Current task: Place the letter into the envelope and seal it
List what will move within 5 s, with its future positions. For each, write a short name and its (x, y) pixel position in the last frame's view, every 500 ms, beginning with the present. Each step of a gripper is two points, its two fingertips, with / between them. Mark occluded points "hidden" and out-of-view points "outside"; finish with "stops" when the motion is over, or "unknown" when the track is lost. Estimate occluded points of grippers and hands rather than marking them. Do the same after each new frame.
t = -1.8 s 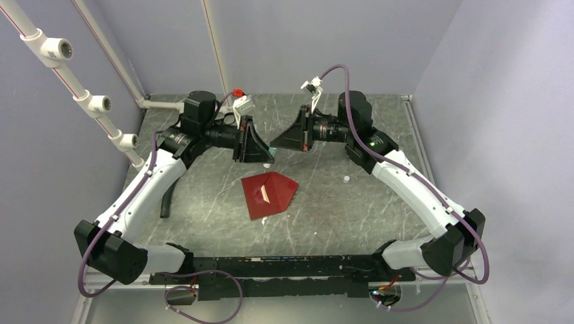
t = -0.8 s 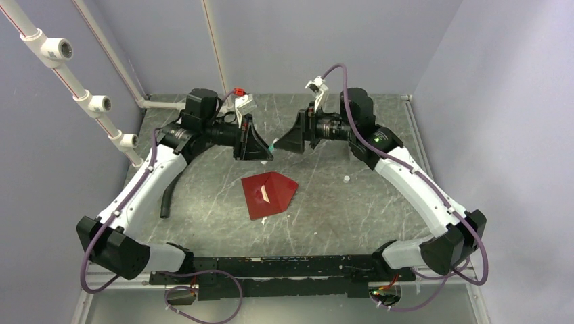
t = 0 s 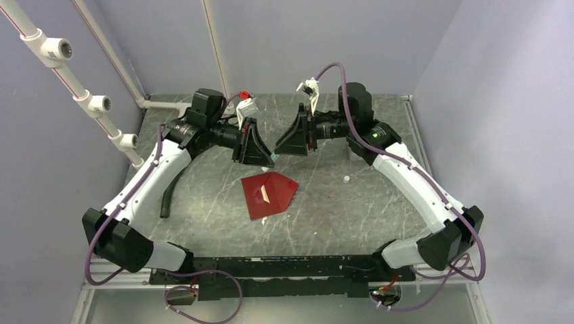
green and white glue stick: (272, 159) (271, 151) (269, 138) (271, 151) (272, 152) (270, 144) (269, 129) (272, 146) (269, 138) (266, 125) (267, 137)
robot's left gripper: (274, 162)/(274, 164) (274, 153)/(274, 155) (267, 137)/(268, 139) (273, 156)/(273, 158) (274, 157)/(274, 159) (272, 143)/(273, 145) (269, 132)/(270, 134) (274, 149)/(274, 152) (271, 137)/(272, 140) (267, 125)/(269, 127) (272, 141)/(272, 143)
robot's right gripper: (275, 150)/(276, 144) (275, 140)/(276, 139) (267, 116)/(277, 121) (277, 142)/(280, 134) (277, 151)/(278, 143) (274, 131)/(275, 131) (269, 111)/(278, 114) (278, 141)/(279, 136) (271, 126)/(273, 125) (266, 111)/(277, 115) (264, 132)/(274, 129)

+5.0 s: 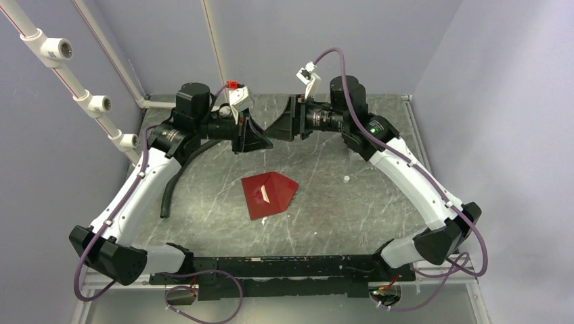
robot's left gripper: (272, 141)/(273, 144) (271, 140)/(273, 145) (270, 140)/(271, 143) (266, 141)/(267, 143) (264, 140)/(265, 143) (261, 138)/(262, 140) (257, 137)/(261, 143) (259, 135)/(262, 141) (262, 139)/(262, 139) stops
robot's right gripper: (264, 132)/(273, 130) (268, 131)/(271, 131) (271, 128)/(273, 128) (261, 132)/(270, 134) (260, 133)/(263, 134) stops

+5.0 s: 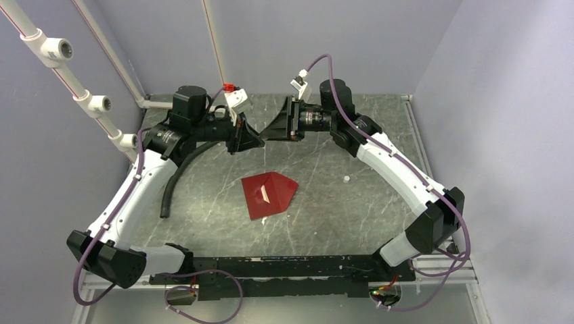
green and white glue stick: (262, 134) (263, 135) (276, 137) hidden hidden hidden hidden hidden hidden hidden hidden
robot's left gripper: (263, 141)/(264, 142) (263, 139)/(263, 140) (248, 142)/(261, 156) (245, 170)/(245, 170) (248, 172)/(248, 172) (249, 181)/(249, 181) stops
robot's right gripper: (261, 134)/(265, 136) (262, 135)/(264, 136) (271, 134)/(274, 134) (269, 182)/(273, 180) (259, 191)/(263, 189) (257, 196)/(261, 193) (256, 194)/(260, 192) (255, 188)/(259, 185) (258, 198)/(262, 195) (256, 189)/(259, 187) (259, 201)/(263, 198)

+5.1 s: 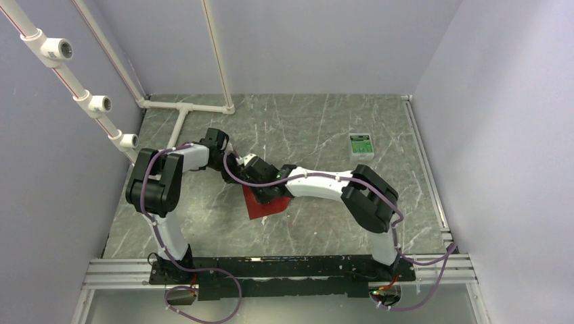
green and white glue stick: hidden hidden hidden hidden hidden (302, 175) (313, 179) (314, 182) (308, 172) (304, 167) (303, 164)
robot's left gripper: (250, 183)/(250, 183) (250, 183)/(250, 183) (250, 183)/(250, 183) (250, 183)/(250, 183) (250, 183)/(250, 183) (250, 182)/(252, 181) (242, 176)/(255, 170) (239, 185)/(253, 178) stops
robot's right gripper: (259, 200)/(262, 197) (256, 194)/(260, 191) (258, 200)/(262, 197) (256, 189)/(260, 187) (259, 200)/(263, 197) (291, 172)/(295, 172) (307, 180)/(311, 182) (307, 181)/(316, 187) (306, 176)/(312, 178) (294, 153)/(298, 154) (295, 156)/(299, 158)

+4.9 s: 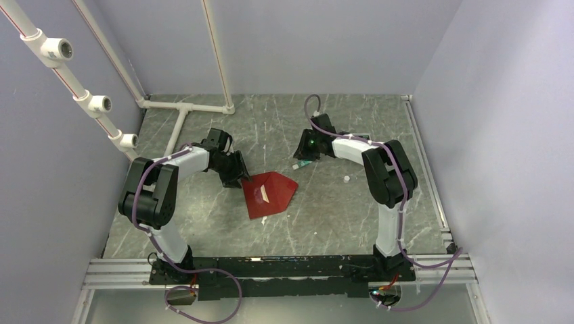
green and white glue stick: (302, 164) (307, 170) (307, 170) hidden hidden hidden hidden hidden hidden hidden (288, 142)
robot's left gripper: (241, 187)/(251, 182) (242, 187)/(249, 183) (241, 190)/(246, 188) (244, 191)/(248, 189) (246, 191)/(249, 190) (249, 191)/(249, 191) (258, 178)/(258, 178) (240, 185)/(245, 183) (266, 182)/(266, 182) (263, 188)/(263, 188) (263, 188)/(263, 188)
robot's right gripper: (295, 156)/(299, 157) (298, 158)/(300, 158) (300, 189)/(301, 190) (290, 192)/(292, 193) (276, 190)/(279, 191) (271, 194)/(272, 195) (271, 193)/(273, 194) (272, 192)/(273, 193) (273, 190)/(273, 190) (279, 159)/(280, 159) (281, 128)/(282, 128)

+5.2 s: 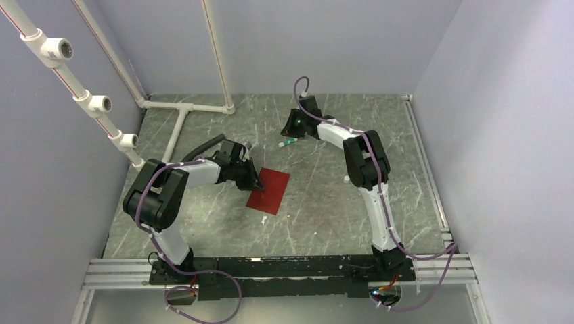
green and white glue stick: (288, 142) (291, 157) (292, 169) hidden (293, 165) (292, 164) (292, 164) hidden hidden hidden hidden
robot's right gripper: (282, 133)/(284, 134) (286, 144)/(288, 144) (284, 153)/(287, 154) (275, 177)/(277, 177) (277, 152)/(289, 149) (289, 164)/(299, 155) (282, 169)/(285, 167) (273, 187)/(274, 187) (274, 187)/(274, 187) (273, 187)/(274, 187) (266, 189)/(267, 188)

